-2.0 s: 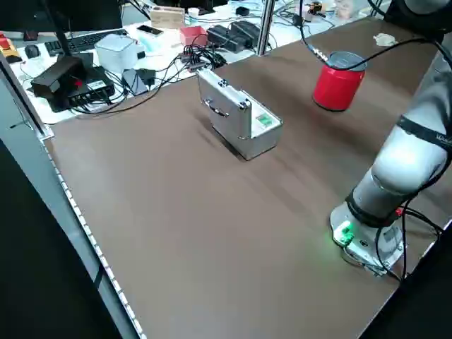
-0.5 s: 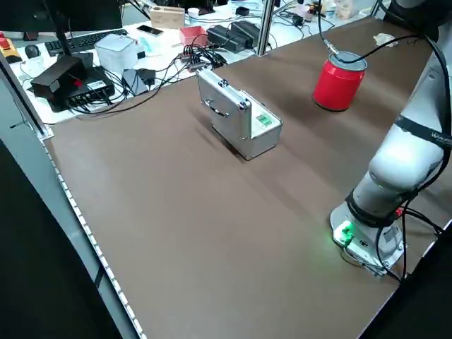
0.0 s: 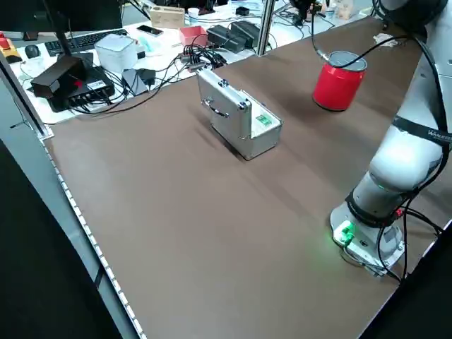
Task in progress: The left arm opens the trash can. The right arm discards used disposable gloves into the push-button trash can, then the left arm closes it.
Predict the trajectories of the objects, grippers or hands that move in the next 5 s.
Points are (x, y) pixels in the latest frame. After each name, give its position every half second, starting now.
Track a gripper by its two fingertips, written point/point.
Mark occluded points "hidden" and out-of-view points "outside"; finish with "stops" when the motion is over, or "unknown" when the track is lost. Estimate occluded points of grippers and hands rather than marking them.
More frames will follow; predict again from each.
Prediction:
left gripper: (299, 23)/(302, 23) (320, 23)/(323, 24) (337, 28)/(340, 28) (348, 36)/(351, 37) (349, 43)/(352, 44) (350, 48)/(353, 49) (352, 53)/(354, 54) (352, 56)/(355, 57) (351, 54)/(353, 55) (349, 45)/(352, 46) (347, 36)/(351, 37)
right gripper: outside outside outside (381, 35)/(394, 35) (381, 40)/(392, 40) (383, 40)/(391, 40) (384, 41)/(389, 41) (385, 40)/(388, 40) (385, 38)/(388, 38) (384, 33)/(387, 33) (383, 27)/(386, 27)

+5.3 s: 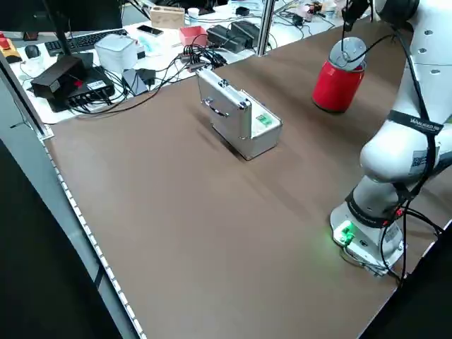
crumpled white disposable gloves: hidden hidden (358, 39) (358, 42) (358, 47) (358, 50) (357, 53) (356, 54) (356, 55) (355, 55) hidden
right gripper: (382, 23)/(386, 23) (370, 29)/(374, 29) (359, 34)/(362, 34) (356, 38)/(360, 38) (355, 43)/(359, 43) (354, 47)/(357, 47) (352, 50)/(356, 50) (351, 51)/(355, 51) (350, 52)/(354, 52) stops

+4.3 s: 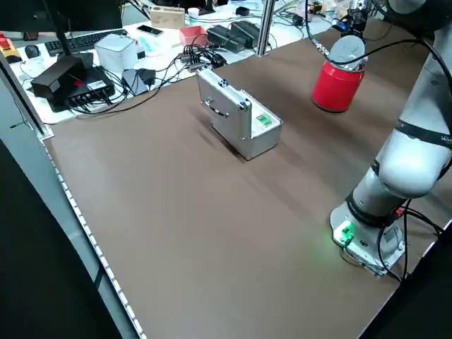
left gripper: outside outside outside outside outside outside outside outside (326, 18)/(329, 19) (333, 24)/(335, 24) (341, 31)/(344, 31)
right gripper: (350, 52)/(353, 52) (348, 52)/(353, 52) (346, 51)/(354, 51) (344, 50)/(354, 50) (342, 48)/(354, 48) (345, 41)/(357, 41) (347, 32)/(359, 32) (349, 23)/(361, 23) (350, 14)/(363, 14) outside outside

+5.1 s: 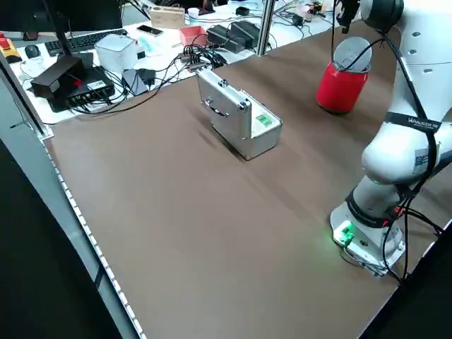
left gripper: (343, 32)/(346, 33) (347, 38)/(350, 39) (351, 39)/(354, 40) (353, 41)/(356, 41) (355, 46)/(357, 47) (356, 52)/(359, 53) (356, 55)/(359, 56) (355, 57)/(358, 58) stops

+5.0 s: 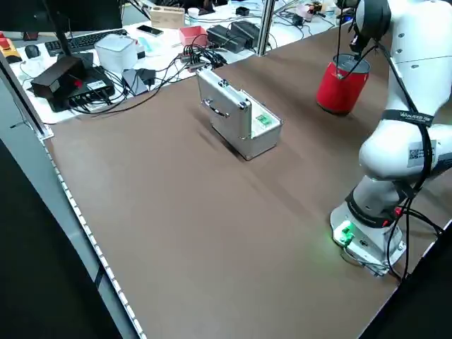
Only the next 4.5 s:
left gripper: (355, 59)/(358, 60) (356, 56)/(359, 57) (348, 41)/(351, 41) (339, 22)/(341, 23) outside outside outside outside outside outside

